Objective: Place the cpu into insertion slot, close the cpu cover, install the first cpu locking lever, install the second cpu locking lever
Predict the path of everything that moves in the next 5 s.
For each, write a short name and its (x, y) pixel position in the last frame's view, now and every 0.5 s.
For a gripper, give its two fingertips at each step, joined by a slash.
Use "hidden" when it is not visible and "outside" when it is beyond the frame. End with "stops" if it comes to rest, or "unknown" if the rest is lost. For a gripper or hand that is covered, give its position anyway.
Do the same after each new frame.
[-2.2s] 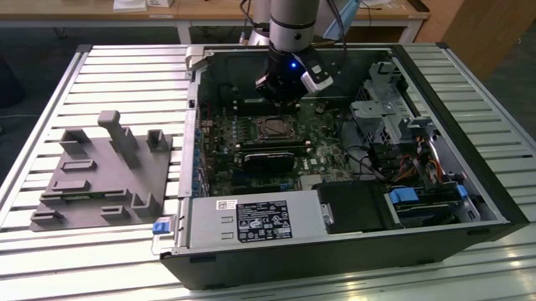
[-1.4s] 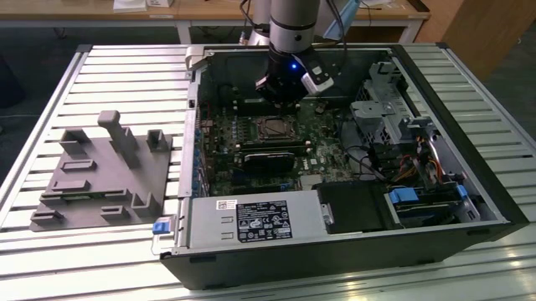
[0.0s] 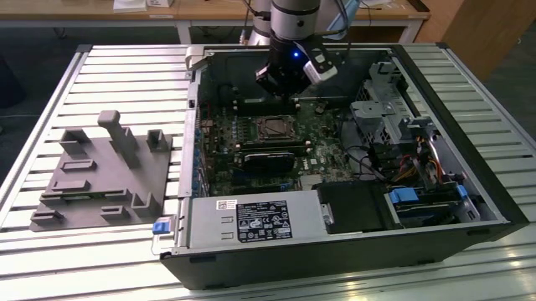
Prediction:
gripper: (282, 110)/(282, 110) (283, 107)/(283, 107) (283, 110)/(283, 110) (284, 112)/(284, 112) (285, 117)/(284, 117) (286, 121)/(285, 121) (284, 123)/(284, 123) (284, 126)/(284, 126) (284, 129)/(284, 129) (284, 133)/(284, 133) (276, 135)/(276, 135)

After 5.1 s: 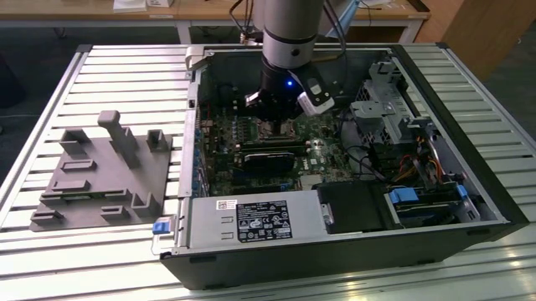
gripper: (275, 135)/(275, 135) (271, 137)/(271, 137) (271, 139)/(270, 139) (268, 139)/(268, 139) (266, 139)/(266, 139) (266, 141)/(266, 141) (266, 141)/(265, 141) (266, 141)/(265, 141) (265, 142)/(265, 142) stops

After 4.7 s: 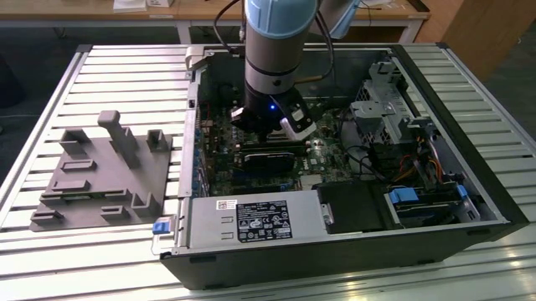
gripper: (262, 143)/(261, 143) (261, 144)/(261, 144) (260, 145)/(260, 145) (260, 143)/(259, 143) (259, 143)/(259, 143) (258, 142)/(258, 142) (259, 138)/(258, 138) (260, 135)/(260, 135) (267, 135)/(266, 135) (273, 134)/(273, 134) (273, 131)/(273, 131)

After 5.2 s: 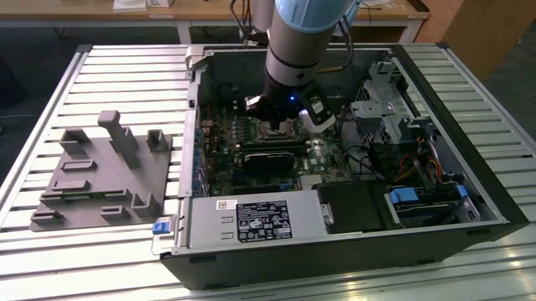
gripper: (274, 130)/(273, 130) (277, 129)/(276, 129) (281, 129)/(280, 129) (281, 134)/(281, 134) (276, 136)/(275, 136) (270, 139)/(269, 139) (269, 139)/(268, 139) (266, 139)/(266, 139) (265, 141)/(264, 141) (261, 144)/(261, 144) (261, 146)/(261, 146)

